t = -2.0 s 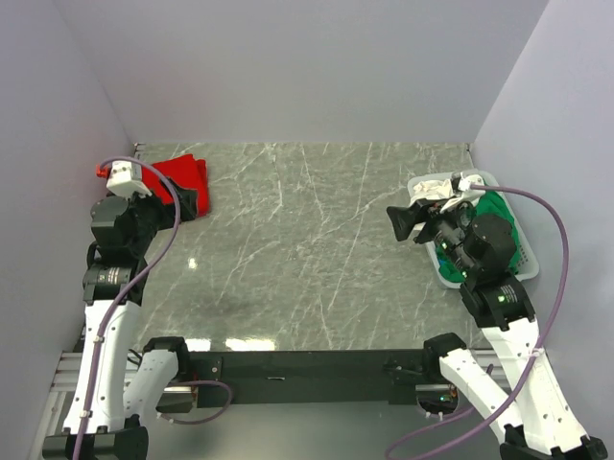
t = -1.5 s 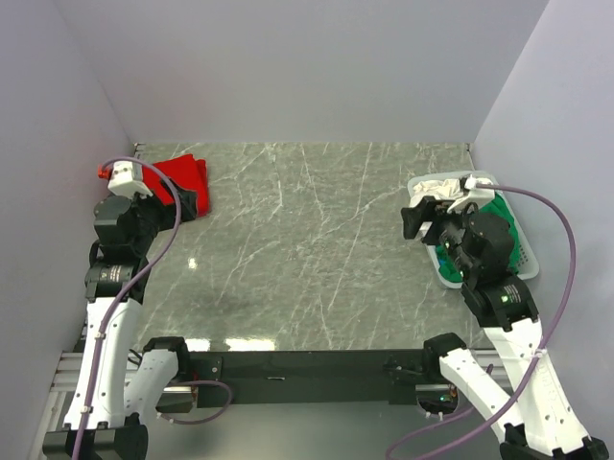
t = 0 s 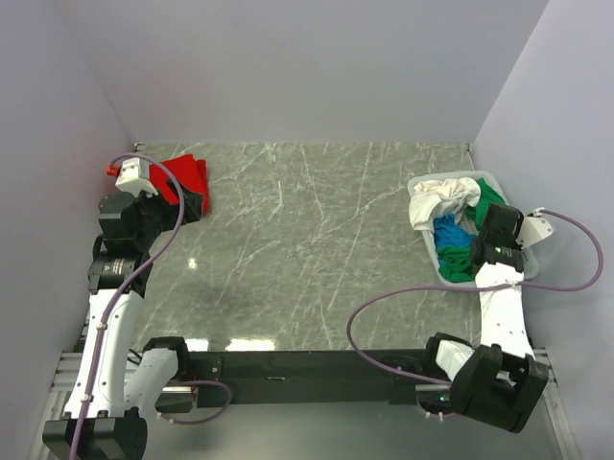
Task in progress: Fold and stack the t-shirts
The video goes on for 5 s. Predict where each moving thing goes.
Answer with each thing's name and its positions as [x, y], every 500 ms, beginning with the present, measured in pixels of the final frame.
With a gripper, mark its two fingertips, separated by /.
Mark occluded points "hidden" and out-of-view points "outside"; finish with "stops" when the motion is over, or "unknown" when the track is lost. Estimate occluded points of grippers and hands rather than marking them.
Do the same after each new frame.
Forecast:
green t-shirt: [483, 239] [499, 222] [502, 168] [404, 141] [299, 181] [284, 209] [278, 220] [278, 220] [282, 222] [303, 229] [311, 232]
robot's left gripper: [168, 203]/[201, 195] [167, 203]/[200, 195] [166, 204]/[198, 196] [166, 204]/[198, 196] [163, 205]/[195, 195] [177, 208]/[208, 199] [216, 243]/[244, 233] [212, 239]/[240, 229] [205, 233]/[235, 224] [204, 237]/[234, 227] [234, 241]/[263, 235]
robot's right gripper: [492, 248]/[492, 248] [563, 173]/[563, 173] [575, 76]/[575, 76] [420, 34]/[420, 34] [300, 127]/[315, 125] [334, 216]/[355, 217] [289, 248]/[306, 246] [288, 250]/[303, 248] [304, 251]/[304, 251] [379, 219]/[379, 219] [335, 245]/[352, 243]

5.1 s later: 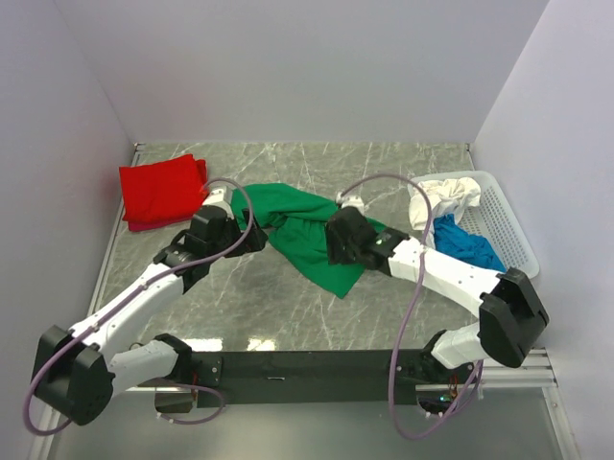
green t-shirt: [312, 232] [312, 232] [307, 226] [299, 218] [320, 231] [330, 250] [331, 252] [320, 253] [303, 255] [286, 256] [285, 266]
robot's left gripper: [236, 242]/[266, 236] [241, 241]/[270, 236] [239, 242]/[268, 237] [239, 238]/[268, 232] [251, 243]/[279, 238] [273, 253]/[301, 252] [273, 265]/[298, 265] [287, 263]/[287, 263] [246, 205]/[246, 205] [217, 210]/[217, 210] [211, 210]/[211, 210]
robot's right gripper: [332, 254]/[349, 252] [334, 290]/[350, 288] [335, 292]/[340, 292] [347, 232]/[347, 232] [405, 232]/[405, 232] [408, 239]/[408, 239] [405, 239]/[405, 239] [403, 241]/[403, 241] [364, 292]/[364, 292] [338, 325]/[338, 325] [323, 369]/[323, 369]

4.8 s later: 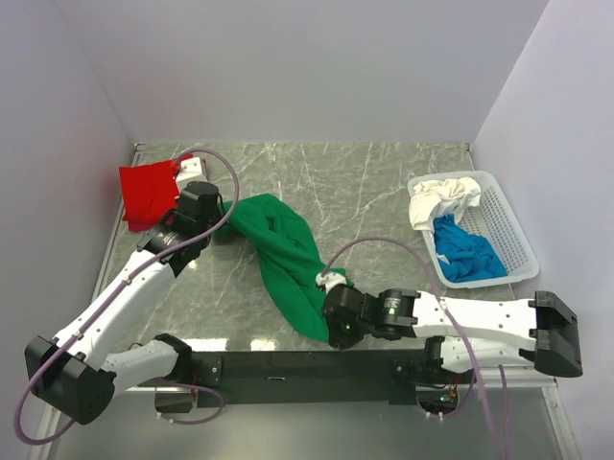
green t-shirt: [285, 260] [286, 273] [286, 283] [286, 283] [289, 279] [306, 264] [338, 245] [338, 260] stops
robot's left gripper: [213, 210]/[213, 210] [211, 211]/[211, 211] [211, 213]/[211, 213] [211, 215]/[211, 215] [211, 215]/[211, 215] [214, 185]/[214, 185] [234, 215]/[243, 216] [259, 260]/[281, 264] [274, 280]/[294, 284] [274, 298]/[294, 303] [280, 296]/[294, 299]
robot's right gripper: [331, 342]/[331, 342] [311, 364]/[325, 350] [321, 284]/[339, 280] [319, 297]/[333, 293] [331, 294]/[331, 294] [380, 198]/[380, 198] [423, 190]/[423, 190] [404, 219]/[404, 219] stops

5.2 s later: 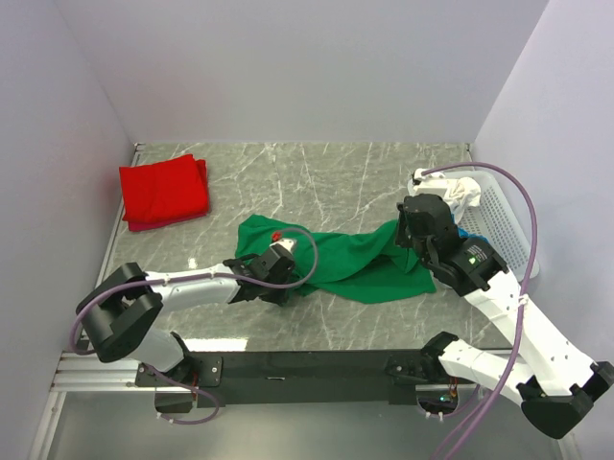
green t-shirt: [336, 260] [341, 253] [307, 227] [304, 229] [275, 214] [275, 248] [308, 270] [304, 217] [295, 212] [301, 248] [302, 229]
robot's left gripper: [285, 297]/[285, 297] [224, 228]/[224, 228] [168, 200]/[168, 200] [168, 207]/[168, 207] [129, 156]/[129, 156] [133, 170]/[133, 170] [230, 185]/[230, 185] [202, 122]/[203, 122] [146, 143]/[147, 143] [159, 144]/[159, 145] [159, 147]/[159, 147]
robot's right gripper: [402, 222]/[402, 222] [420, 202]/[420, 202] [434, 178]/[434, 178] [434, 178]/[434, 178] [446, 169]/[446, 169] [468, 199]/[468, 199] [416, 189]/[416, 189] [425, 142]/[425, 142] [477, 160]/[477, 160] [482, 163]/[482, 163] [481, 167]/[481, 167]

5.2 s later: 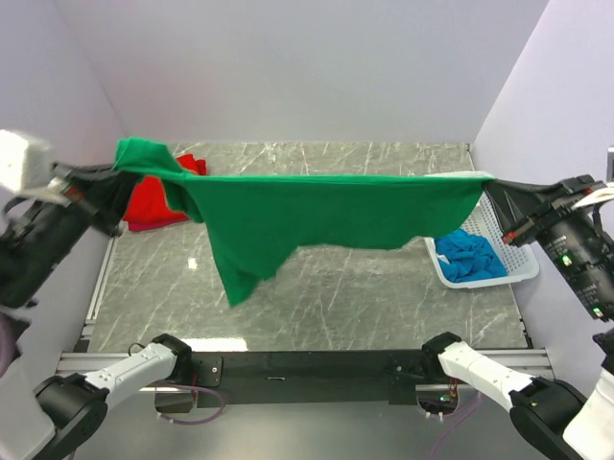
green t-shirt: [300, 211] [303, 249] [312, 275] [314, 277] [314, 278] [314, 278] [314, 278] [314, 278] [314, 278] [312, 274] [310, 268]
robot's left gripper: [143, 160]/[143, 160] [125, 185]/[125, 185] [251, 167]/[251, 167] [231, 176]/[260, 182] [243, 162]/[273, 161] [262, 198]/[287, 192] [251, 197]/[275, 189] [241, 189]/[267, 181] [258, 198]/[281, 189] [250, 188]/[271, 178] [242, 171]/[264, 160]
robot's right gripper: [484, 173]/[484, 173] [508, 197]/[508, 197] [415, 180]/[415, 180] [390, 176]/[396, 177] [388, 164]/[399, 165] [367, 198]/[376, 199] [357, 201]/[367, 202] [348, 205]/[357, 206] [338, 202]/[347, 203] [330, 195]/[339, 196] [324, 192]/[335, 193]

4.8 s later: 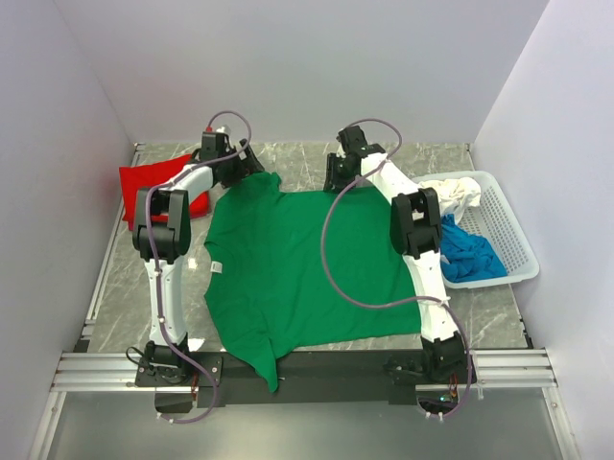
green t-shirt: [310, 268] [310, 268] [310, 268] [310, 266] [300, 243] [296, 234] stops
robot's left gripper: [242, 181]/[264, 170] [252, 165]/[277, 157] [251, 221]/[278, 215] [252, 215]/[278, 210] [252, 190]/[276, 184] [250, 175]/[274, 168] [226, 176]/[257, 169] [233, 280]/[263, 270] [237, 317]/[267, 304] [233, 331]/[261, 317] [234, 332]/[257, 321]
robot's right gripper: [324, 191]/[333, 192] [335, 190]/[348, 191] [348, 237]/[361, 238] [344, 230]/[357, 231] [335, 213]/[348, 214] [330, 206]/[343, 206] [346, 204]/[360, 204] [359, 246]/[373, 247] [357, 253]/[371, 254] stops

